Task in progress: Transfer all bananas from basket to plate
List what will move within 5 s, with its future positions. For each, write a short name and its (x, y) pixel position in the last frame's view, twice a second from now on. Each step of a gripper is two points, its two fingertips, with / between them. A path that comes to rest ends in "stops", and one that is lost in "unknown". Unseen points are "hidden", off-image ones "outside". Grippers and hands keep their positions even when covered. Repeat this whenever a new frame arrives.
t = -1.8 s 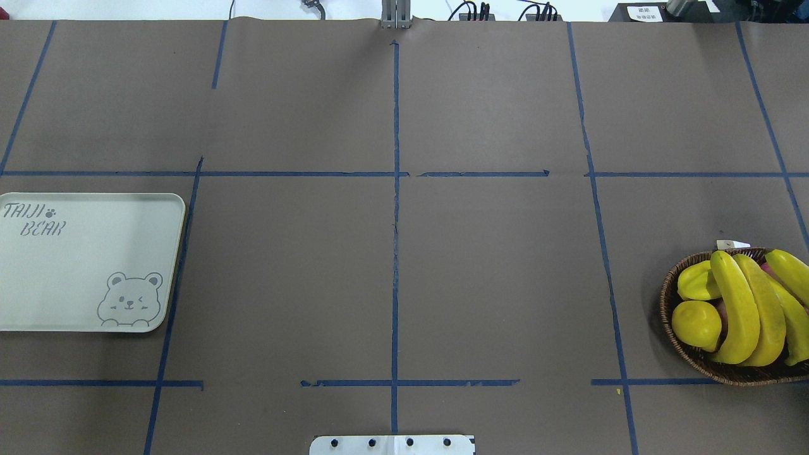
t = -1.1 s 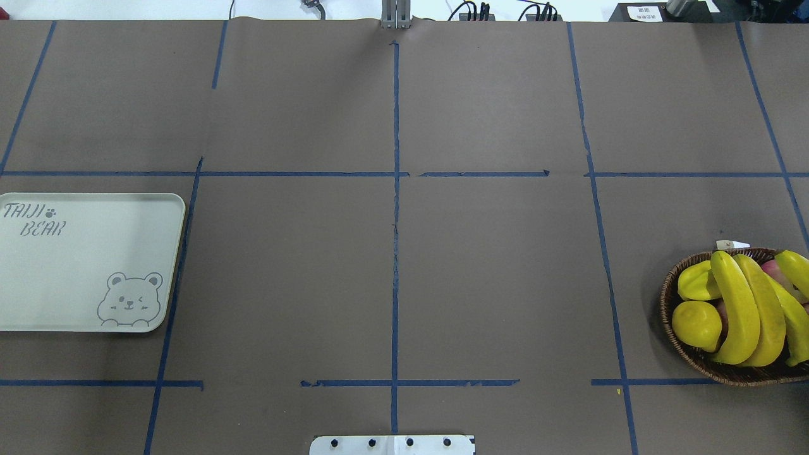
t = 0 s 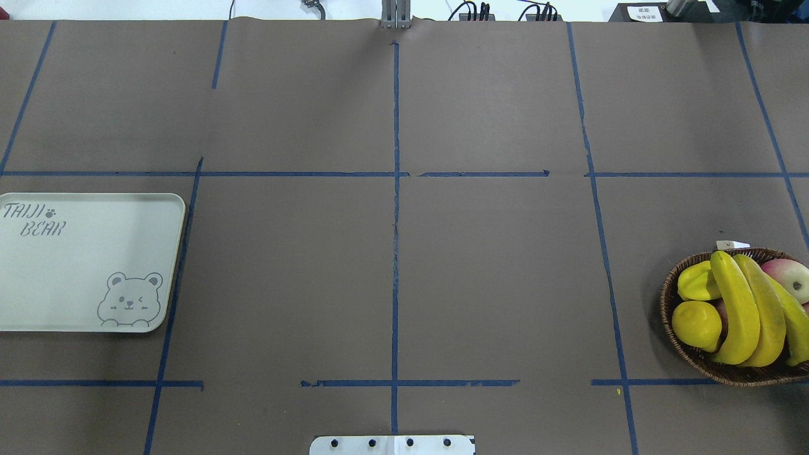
yellow banana: hidden hidden (659, 104) (515, 154) (411, 202) (381, 222) (366, 234) (363, 242) (366, 253) (366, 253) (314, 222)
robot's left gripper: outside outside outside (86, 133)/(122, 125) (192, 146)/(225, 131) (292, 161)/(323, 125) (343, 197)/(377, 160) (367, 224)/(397, 195) (376, 222)/(391, 207) (372, 221)/(387, 206) (300, 186)/(315, 172)
robot's right gripper: outside outside (645, 126)/(667, 129) (492, 180)/(517, 184) (396, 228)/(422, 232) (357, 252)/(384, 256) (348, 259)/(375, 263) (346, 260)/(373, 263) (346, 260)/(375, 263) (340, 255)/(403, 263) (387, 230)/(448, 241)

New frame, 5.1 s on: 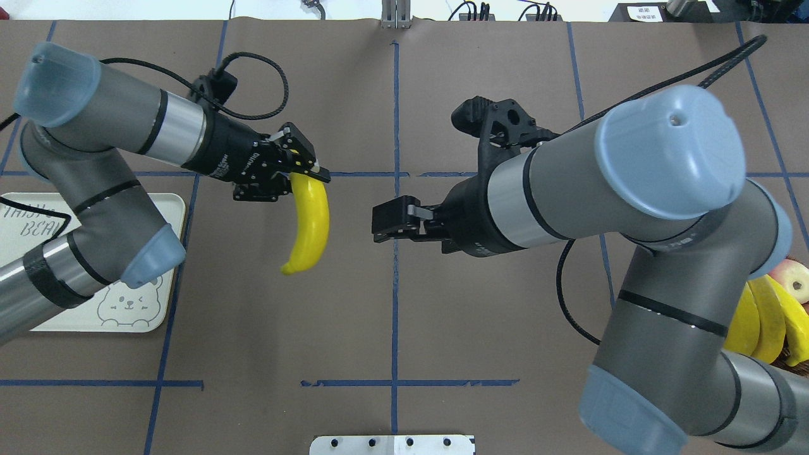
yellow banana: (308, 219) (155, 224) (41, 233) (15, 250) stops
robot's left gripper: (288, 182)/(302, 169) (137, 186)/(153, 178) (35, 222)/(54, 217) (18, 236)/(38, 231) (14, 241)/(34, 236) outside/(40, 229) (1, 216)/(52, 205) (31, 184)/(86, 172) (55, 180)/(109, 168) (75, 181)/(128, 168) (89, 184)/(142, 170)
robot's right gripper: (392, 227)/(453, 238) (431, 217)/(489, 231) (439, 214)/(497, 228) (439, 214)/(497, 228) (440, 214)/(497, 227) (443, 214)/(500, 228) (502, 227)/(557, 240) (609, 259)/(666, 268) (679, 283)/(741, 292) (699, 296)/(762, 306) (701, 306)/(763, 316)

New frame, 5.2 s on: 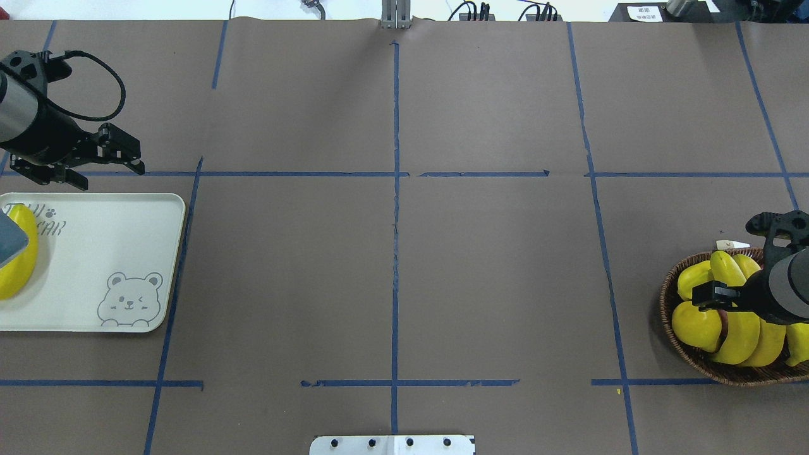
yellow banana: (736, 308) (736, 308) (736, 308) (734, 308) (730, 308) (727, 307) (726, 303) (721, 298) (690, 275) (582, 222) (479, 229)
robot's left gripper: (91, 184)/(143, 170) (95, 181)/(147, 167) (96, 180)/(149, 166) (96, 180)/(149, 166) (96, 180)/(149, 166) (96, 180)/(149, 166) (97, 180)/(149, 166) (97, 180)/(149, 166) (98, 179)/(150, 165) (149, 159)/(200, 144) (232, 172)/(279, 154)
robot's right gripper: (702, 309)/(764, 318) (705, 315)/(766, 324) (706, 318)/(762, 326) (706, 319)/(758, 327) (707, 319)/(753, 326) (712, 320)/(740, 324) (712, 319)/(738, 323) (712, 304)/(738, 310) (657, 266)/(681, 273) (545, 222)/(567, 228) (449, 236)/(472, 239)

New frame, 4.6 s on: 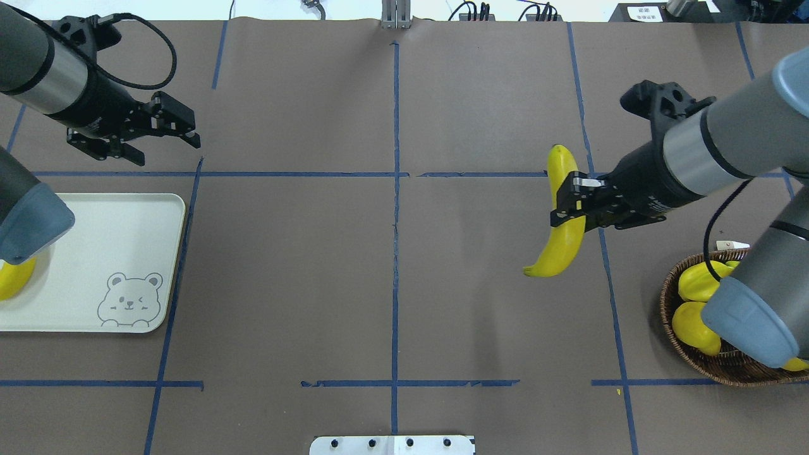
yellow banana: (562, 214) (450, 234) (416, 241) (397, 246) (397, 247) (397, 250) (395, 252) (367, 239) (313, 219) (218, 216) (117, 236)
robot's left gripper: (171, 158)/(221, 142) (257, 184)/(302, 165) (319, 211)/(366, 190) (356, 207)/(399, 182) (376, 226)/(418, 203) (391, 229)/(418, 213) (398, 227)/(413, 218) (383, 215)/(399, 206) (294, 189)/(309, 181) (184, 198)/(201, 193) (104, 226)/(122, 222)
robot's right gripper: (516, 220)/(538, 225) (432, 244)/(456, 246) (396, 258)/(420, 259) (385, 257)/(410, 257) (385, 256)/(409, 257) (386, 256)/(410, 257) (378, 254)/(418, 256) (372, 251)/(432, 255) (386, 247)/(445, 252) (400, 243)/(458, 249) (405, 240)/(462, 246)

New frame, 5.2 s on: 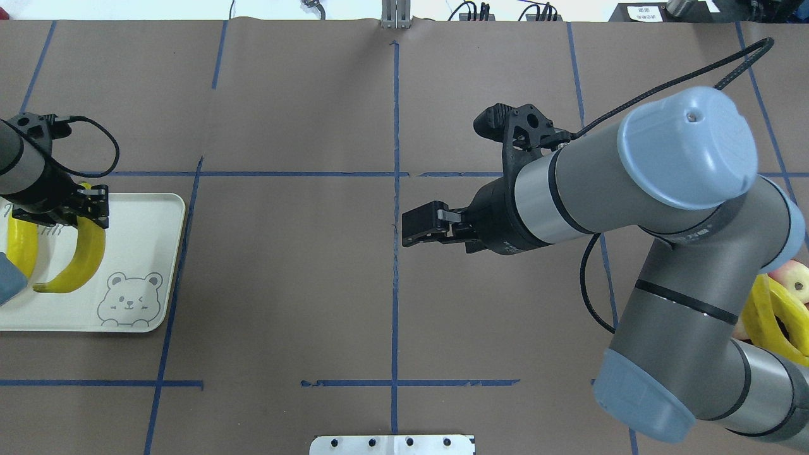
yellow banana: (82, 246) (68, 248) (53, 250) (46, 252) stops
robot's left gripper: (82, 226)/(100, 223) (49, 227)/(67, 225) (37, 231)/(66, 227) (32, 211)/(87, 204) (66, 176)/(119, 165) (117, 168)/(168, 148) (142, 178)/(193, 156) (148, 182)/(198, 160) (149, 182)/(200, 159) (151, 185)/(202, 163) (154, 189)/(205, 167)
robot's right gripper: (406, 240)/(464, 246) (409, 240)/(466, 246) (411, 238)/(468, 244) (434, 236)/(490, 243) (547, 240)/(601, 250) (640, 274)/(697, 278) (713, 298)/(775, 292) (735, 326)/(800, 312) (725, 345)/(787, 327) (735, 346)/(796, 328) (750, 350)/(803, 334)

